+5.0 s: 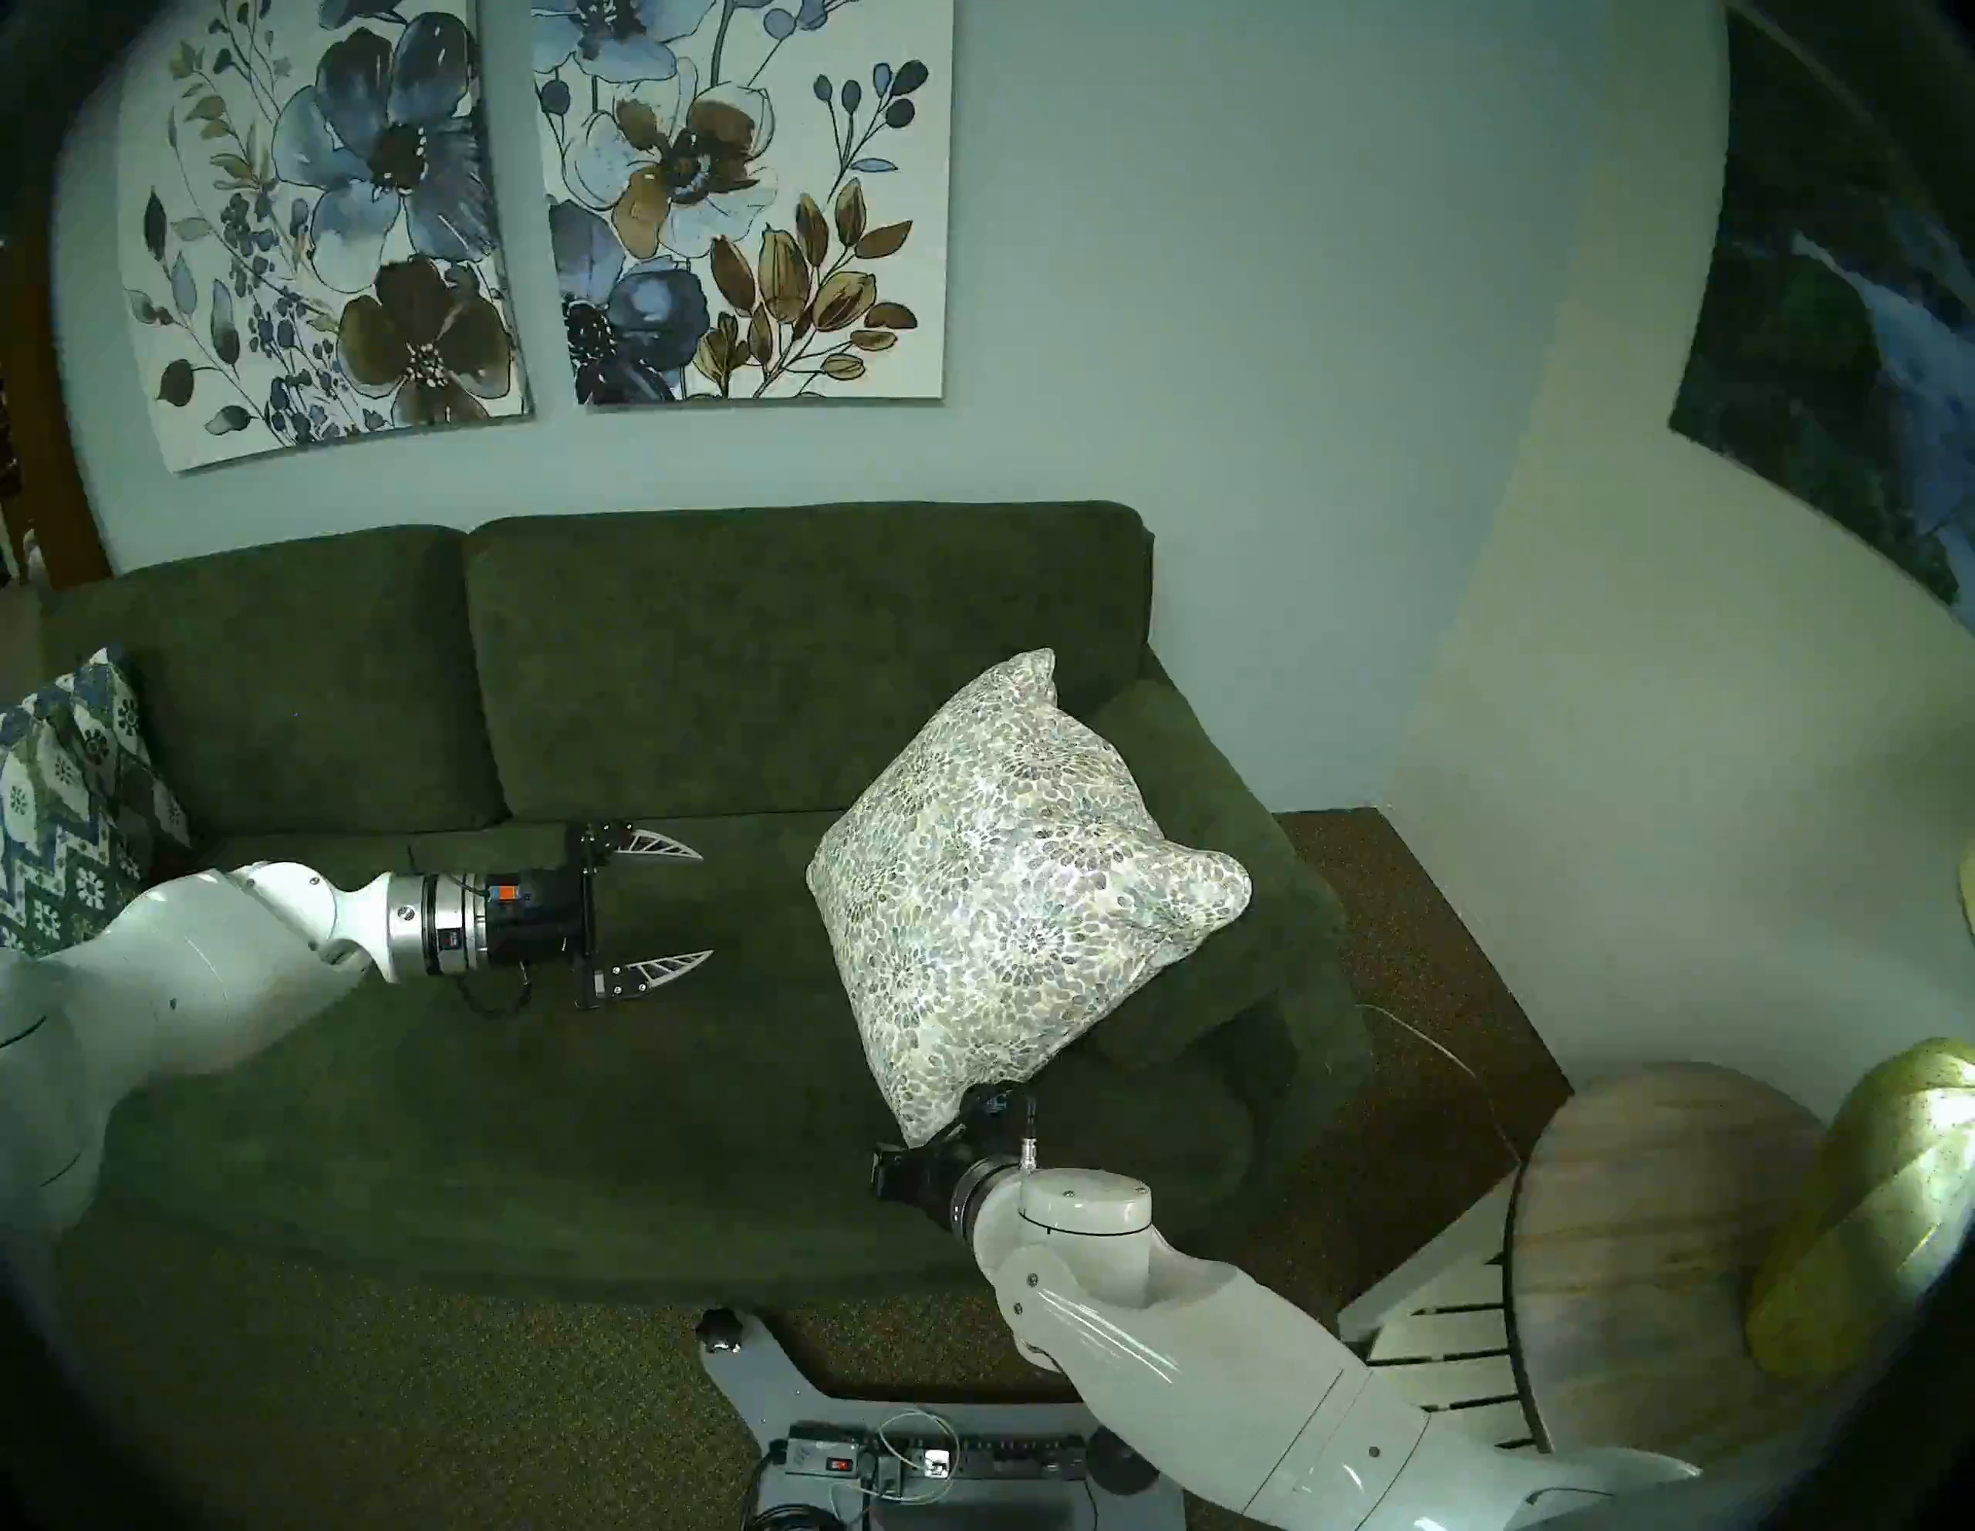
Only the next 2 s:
robot's right gripper: [976, 1149]/[894, 1148] [1006, 1088]/[919, 1088] [1078, 1036]/[986, 1038] [1137, 1013]/[1035, 1026] [1201, 963]/[1091, 990]

